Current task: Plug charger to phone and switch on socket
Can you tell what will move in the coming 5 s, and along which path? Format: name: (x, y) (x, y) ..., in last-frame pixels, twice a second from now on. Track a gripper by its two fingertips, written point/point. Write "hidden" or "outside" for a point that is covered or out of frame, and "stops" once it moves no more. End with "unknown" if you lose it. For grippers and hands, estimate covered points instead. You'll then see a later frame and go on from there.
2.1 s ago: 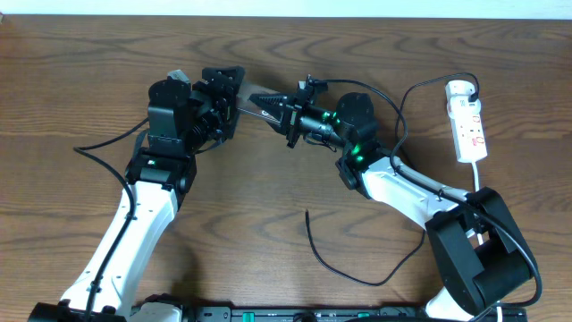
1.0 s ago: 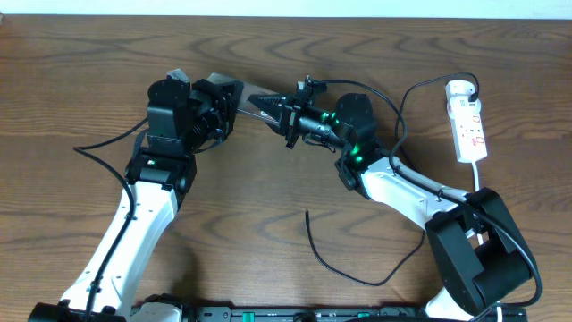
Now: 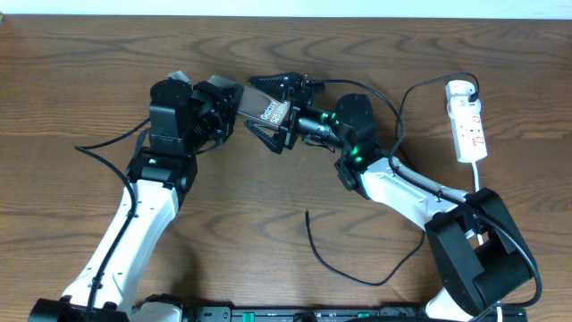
Galaxy smartphone: (248, 101) (215, 108) (191, 115) (196, 127) (187, 130) (165, 129) (156, 129) stops
robot's left gripper: (239, 88)/(240, 87) (186, 83)/(186, 81) (196, 99)/(196, 98) (206, 112)/(206, 112) (203, 113)/(203, 112) (162, 110)/(162, 109) stops
robot's right gripper: (251, 82)/(247, 122) (265, 76)/(260, 113) (281, 115)/(298, 140) (299, 154)/(341, 161) (302, 187)/(340, 191) (294, 219)/(328, 220) (299, 225)/(324, 226) (302, 220)/(321, 220) (306, 222)/(319, 221) (309, 224)/(317, 223) (314, 228)/(314, 228)

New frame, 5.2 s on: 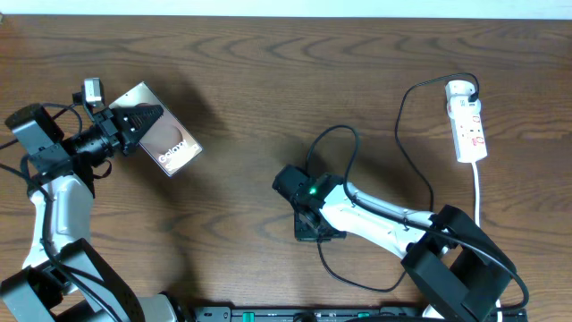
Galaxy smartphone: (156, 129) (156, 129) (156, 129) (156, 129) (163, 129) (211, 130) (221, 118) (199, 113) (199, 113) (200, 114) (205, 115)
black charger cable: (398, 188) (398, 187) (396, 180) (394, 174) (390, 169) (378, 173) (371, 167) (368, 168) (363, 166) (358, 162) (355, 158)
robot's left gripper: (160, 110)/(160, 109) (161, 110)/(160, 110) (161, 110)/(160, 110) (161, 110)/(160, 110) (162, 110)/(162, 110) (224, 116)/(224, 116) (234, 101)/(234, 101) (209, 95)/(209, 95) (209, 95)/(209, 95) (209, 96)/(209, 96) (217, 98)/(217, 98)
robot's right gripper: (317, 234)/(317, 234) (318, 246)/(318, 246) (316, 251)/(316, 251) (310, 203)/(310, 203) (298, 185)/(298, 185) (275, 213)/(275, 213) (263, 194)/(263, 194) (257, 192)/(257, 192) (252, 192)/(252, 192) (242, 187)/(242, 187) (235, 176)/(235, 176)

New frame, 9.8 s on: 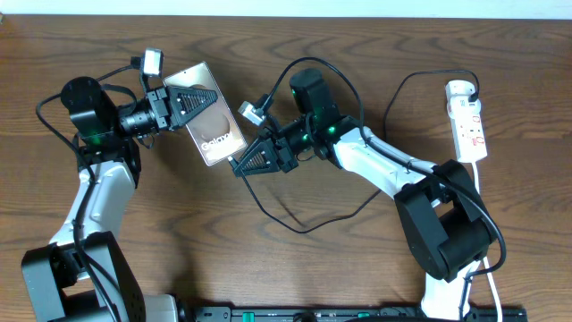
Galaxy smartphone: (205, 114) (207, 112) (209, 111) (211, 110) (211, 107) (214, 105) (215, 107) (214, 112) (200, 115) (175, 116) (185, 136)
black charger cable: (354, 157) (354, 156) (355, 156) (355, 156) (355, 155) (356, 155) (356, 155) (355, 157) (349, 157) (341, 155) (346, 163)
robot's left gripper: (215, 96)/(215, 96) (215, 96)/(215, 96) (223, 96)/(223, 96) (222, 94)/(222, 94) (222, 92)/(222, 92) (227, 89)/(227, 89) (227, 89)/(227, 89) (239, 102)/(239, 103) (210, 97)/(210, 97) (183, 99)/(182, 99) (188, 111)/(188, 111)
robot's right gripper: (236, 171)/(236, 171) (236, 171)/(236, 171) (236, 171)/(236, 171) (237, 167)/(237, 167) (237, 165)/(237, 165) (242, 160)/(242, 160) (242, 160)/(242, 160) (247, 158)/(238, 145) (247, 158)/(239, 145) (264, 129)/(263, 126) (285, 133)/(305, 142)

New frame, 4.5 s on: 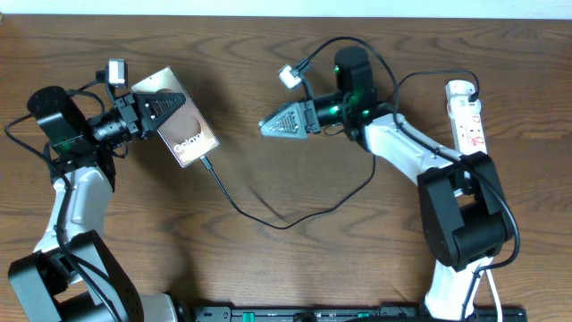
Galaxy smartphone: (175, 116) (185, 136) (195, 158) (204, 190) (204, 201) (206, 202) (209, 204) (212, 203) (216, 204) stops
black charger cable: (341, 155) (346, 163) (352, 171) (357, 181) (357, 183) (358, 183) (359, 183) (361, 183) stops
robot's left gripper: (183, 99)/(182, 99) (188, 111)/(188, 111) (205, 155)/(205, 155) (202, 183)/(203, 182) (201, 193)/(202, 192) (204, 192)/(205, 191) (200, 198)/(204, 192) (200, 201)/(206, 192) (201, 208)/(207, 198) (199, 213)/(208, 198) (193, 214)/(210, 187)
robot's right gripper: (264, 129)/(263, 126) (285, 133)/(305, 142) (328, 134)/(366, 134) (341, 138)/(383, 138) (342, 137)/(384, 138) (343, 138)/(386, 139) (343, 139)/(386, 140) stops

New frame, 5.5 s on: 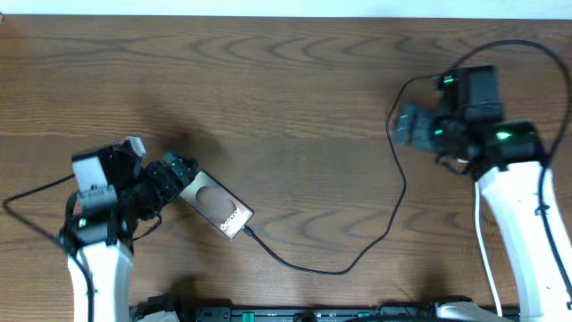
robot's right gripper: (394, 124)/(440, 135) (495, 90)/(534, 108) (486, 95)/(520, 107) (472, 105)/(499, 115) (452, 104)/(479, 113) (451, 106)/(478, 115) (448, 110)/(475, 119) (445, 110)/(472, 119) (461, 107)/(499, 123) (537, 77)/outside (558, 79)/outside

